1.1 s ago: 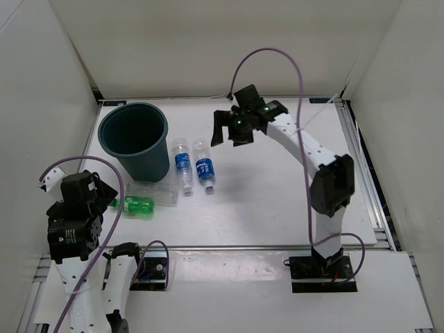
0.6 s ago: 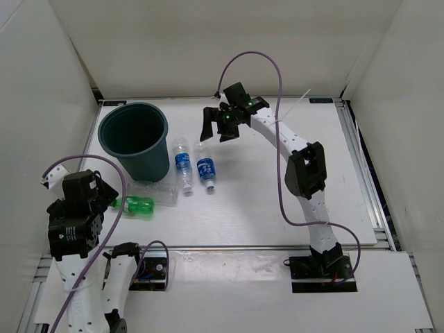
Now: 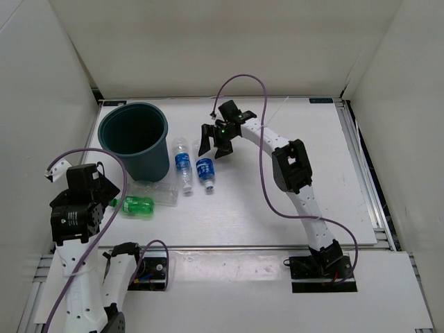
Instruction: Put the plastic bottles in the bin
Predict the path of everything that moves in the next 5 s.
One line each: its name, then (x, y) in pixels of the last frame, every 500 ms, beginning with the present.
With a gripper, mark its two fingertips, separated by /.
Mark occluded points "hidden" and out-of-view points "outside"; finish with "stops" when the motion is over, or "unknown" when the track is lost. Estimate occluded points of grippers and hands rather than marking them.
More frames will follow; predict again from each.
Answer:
clear bottle with wide blue label: (204, 165) (208, 158) (201, 111) (157, 105) (138, 127) (132, 146) stops
clear bottle with narrow blue label: (183, 165) (183, 165) (183, 165) (183, 165) (183, 165) (183, 165) (183, 166) (185, 156) (193, 119) (160, 84) (139, 118)
robot's left gripper: (84, 212)/(107, 191) (84, 211)/(106, 190) (86, 206)/(107, 184) (93, 199)/(116, 181) (96, 192)/(121, 176) (110, 204)/(129, 184) (107, 203)/(126, 182) (106, 205)/(126, 186) (115, 215)/(129, 191) (121, 217)/(131, 194) (123, 216)/(133, 193)
robot's right gripper: (199, 156)/(214, 158) (203, 160)/(212, 162) (200, 97)/(209, 100) (153, 91)/(163, 88) (146, 100)/(166, 94) (198, 103)/(216, 104) (183, 156)/(197, 160) (179, 161)/(186, 165) (204, 147)/(210, 150) (158, 78)/(164, 76) (141, 116)/(161, 103)

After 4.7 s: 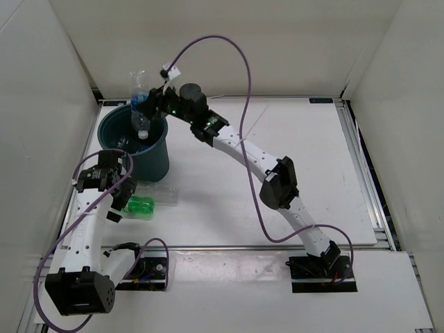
clear bottle with narrow blue label: (140, 103) (139, 129) (135, 131) (134, 131) hidden hidden (133, 132) stops
green plastic bottle: (133, 205) (133, 205) (129, 208) (100, 169) (127, 131) (141, 135) (141, 146) stops
clear unlabelled bottle: (151, 192) (151, 192) (151, 192) (151, 192) (151, 192) (151, 192) (151, 192) (151, 192) (151, 191) (151, 188) (128, 143)
robot's left gripper: (120, 216)/(132, 193) (129, 226)/(136, 202) (137, 220)/(139, 203) (118, 187)/(117, 168) (122, 137)/(134, 118) (94, 142)/(110, 118) (137, 209)/(134, 188) (150, 204)/(146, 184) (153, 199)/(151, 179) (156, 192)/(156, 178) (135, 169)/(135, 153)
robot's right gripper: (136, 105)/(147, 99) (153, 100)/(176, 85) (180, 105)/(205, 88) (196, 113)/(221, 99) (206, 103)/(230, 95) (199, 148)/(217, 139) (202, 148)/(219, 140) (224, 133)/(244, 123) (240, 124)/(260, 118) (248, 124)/(268, 120) (256, 130)/(276, 130)

